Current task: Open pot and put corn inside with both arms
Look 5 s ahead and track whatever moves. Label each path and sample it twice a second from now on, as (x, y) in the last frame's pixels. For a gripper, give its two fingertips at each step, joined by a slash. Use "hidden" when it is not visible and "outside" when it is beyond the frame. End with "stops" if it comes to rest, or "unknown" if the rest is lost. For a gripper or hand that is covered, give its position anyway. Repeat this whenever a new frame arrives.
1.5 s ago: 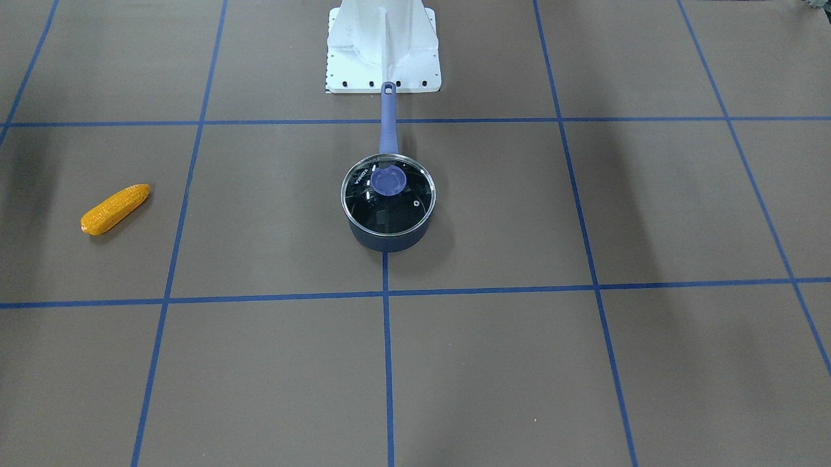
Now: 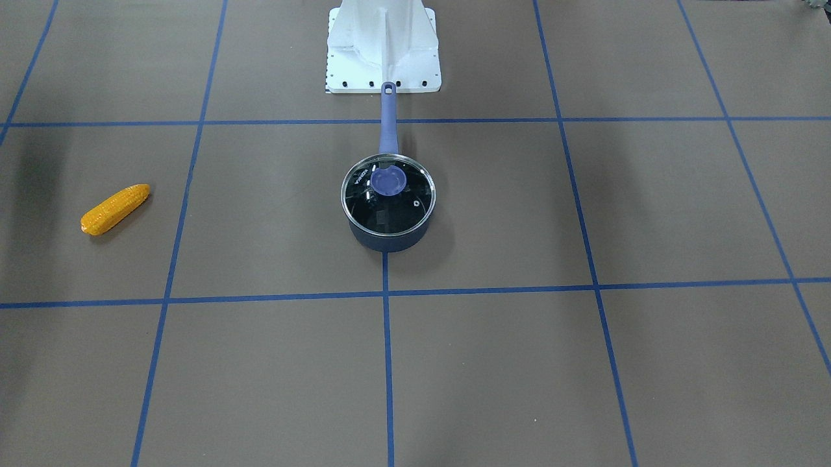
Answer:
robot's left gripper: outside outside (828, 227)/(785, 222) (727, 218)/(682, 218) (620, 202)/(570, 206) (527, 185)/(474, 190) (483, 177)/(429, 181) (465, 181)/(411, 186) (461, 185)/(406, 190) stops
robot's right gripper: outside outside (11, 254)/outside (43, 241)/outside (80, 219)/(37, 208) (108, 216)/(65, 203) (126, 213)/(84, 199) (127, 209)/(84, 196) (135, 211)/(93, 199) (140, 216)/(102, 205) (133, 218)/(108, 210)

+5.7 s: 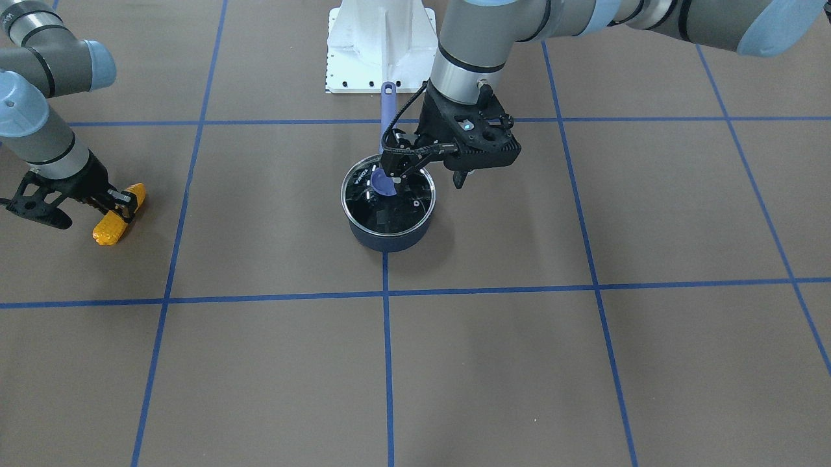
yellow corn cob: (118, 214) (114, 219) (107, 226) (102, 232) (100, 234) (98, 235) (97, 235) (97, 235) (106, 237) (147, 241) (196, 235)
glass lid with blue knob: (388, 192) (388, 192) (388, 192) (388, 192) (388, 192) (388, 192) (388, 192) (391, 193) (392, 180) (448, 175) (499, 186)
robot's left gripper: (454, 187)/(401, 193) (451, 189)/(397, 196) (432, 192)/(380, 199) (420, 192)/(370, 199) (418, 189)/(369, 194) (415, 185)/(367, 188) (412, 185)/(369, 188) (407, 186)/(374, 188) (408, 172)/(374, 173) (464, 162)/(428, 160) (531, 182)/(496, 177)
robot's right gripper: (130, 219)/(112, 214) (125, 224)/(107, 219) (117, 232)/(100, 226) (109, 239)/(92, 233) (108, 240)/(91, 234) (108, 240)/(90, 234) (108, 240)/(90, 234) (108, 240)/(91, 235) (115, 242)/(98, 236) (155, 248)/(136, 241) (224, 240)/(205, 232)

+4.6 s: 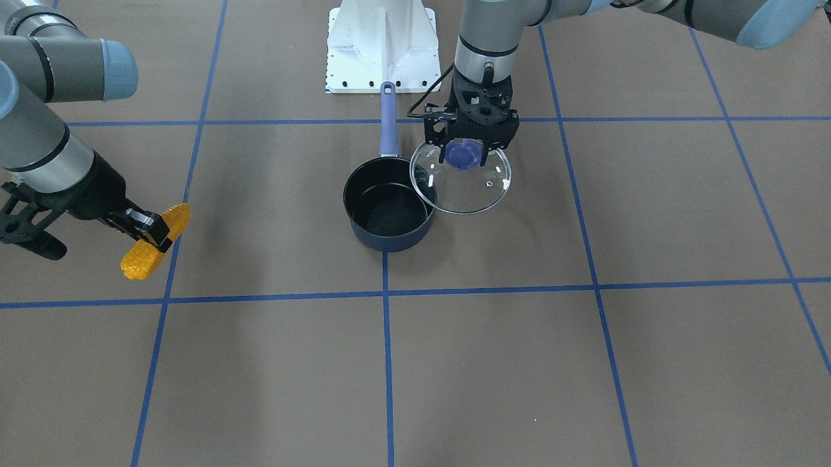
yellow corn cob: (156, 241) (205, 233) (255, 222) (305, 206) (354, 189) (375, 191) (381, 200) (385, 206) stops
glass lid with blue knob: (460, 174) (508, 189) (556, 200) (605, 206) (654, 211) (672, 212) (675, 211) (676, 213) (675, 217) (673, 221) (671, 223)
robot's left gripper: (477, 164)/(441, 161) (544, 186)/(509, 181) (618, 206)/(584, 198) (667, 215)/(634, 207) (688, 211)/(656, 203) (697, 207)/(664, 199) (698, 208)/(666, 200) (699, 209)/(668, 202) (698, 216)/(667, 208) stops
robot's right gripper: (166, 248)/(148, 241) (236, 237)/(217, 230) (308, 220)/(288, 214) (355, 204)/(336, 198) (375, 189)/(356, 185) (393, 190)/(374, 186) (395, 195)/(374, 190) (408, 196)/(362, 187) (409, 204)/(360, 196) (408, 206)/(359, 198) (392, 216)/(341, 207)

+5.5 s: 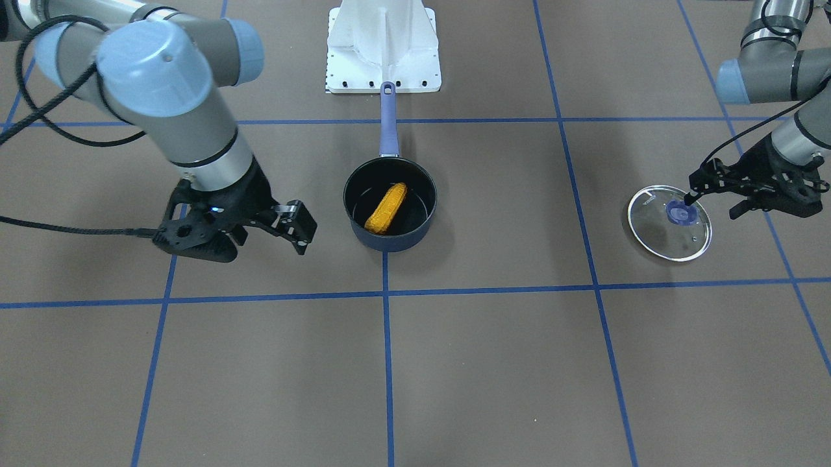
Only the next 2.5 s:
robot's left gripper: (728, 216)/(685, 203) (798, 217)/(751, 202) outside/(797, 198) outside/(816, 196) outside outside
robot's right gripper: (303, 250)/(248, 242) (149, 279)/(89, 276) (31, 274)/outside outside outside outside

